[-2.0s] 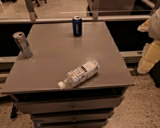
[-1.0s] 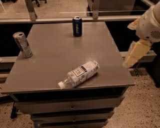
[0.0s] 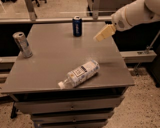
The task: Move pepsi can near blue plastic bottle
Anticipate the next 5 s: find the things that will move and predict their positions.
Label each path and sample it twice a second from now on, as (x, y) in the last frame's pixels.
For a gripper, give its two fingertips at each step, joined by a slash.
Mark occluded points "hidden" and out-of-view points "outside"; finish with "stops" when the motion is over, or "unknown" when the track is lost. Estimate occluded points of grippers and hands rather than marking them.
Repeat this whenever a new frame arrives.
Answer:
blue pepsi can: (77, 26) (77, 26) (77, 26) (77, 26) (77, 26) (77, 26) (77, 26) (77, 26) (78, 26) (81, 26) (83, 26)
robot gripper with yellow fingers: (95, 40)/(112, 16) (94, 40)/(111, 18) (91, 40)/(110, 22) (86, 34)/(105, 22) (79, 29)/(98, 18) (75, 30)/(92, 18) (72, 31)/(88, 17) (73, 29)/(84, 18) (73, 27)/(80, 19) (76, 27)/(83, 19) (79, 27)/(86, 20)

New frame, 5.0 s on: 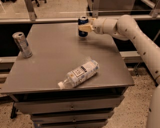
blue pepsi can: (83, 26) (85, 29) (88, 35) (92, 42) (99, 46) (103, 47) (105, 48) (105, 48) stops
robot gripper with yellow fingers: (79, 27)/(86, 20) (81, 30)/(88, 22) (83, 37)/(90, 28) (87, 44)/(95, 34) (94, 48)/(102, 39) (98, 49)/(107, 40) (100, 50)/(109, 41) (99, 51)/(110, 41) (99, 55)/(112, 40) (99, 57)/(114, 39) (100, 58)/(114, 39)

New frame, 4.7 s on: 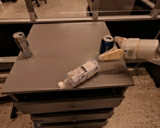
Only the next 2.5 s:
robot gripper with yellow fingers: (100, 58)/(115, 38) (101, 59)/(114, 39) (102, 60)/(114, 40) (107, 62)/(119, 41) (115, 65)/(128, 45) (120, 66)/(132, 47)

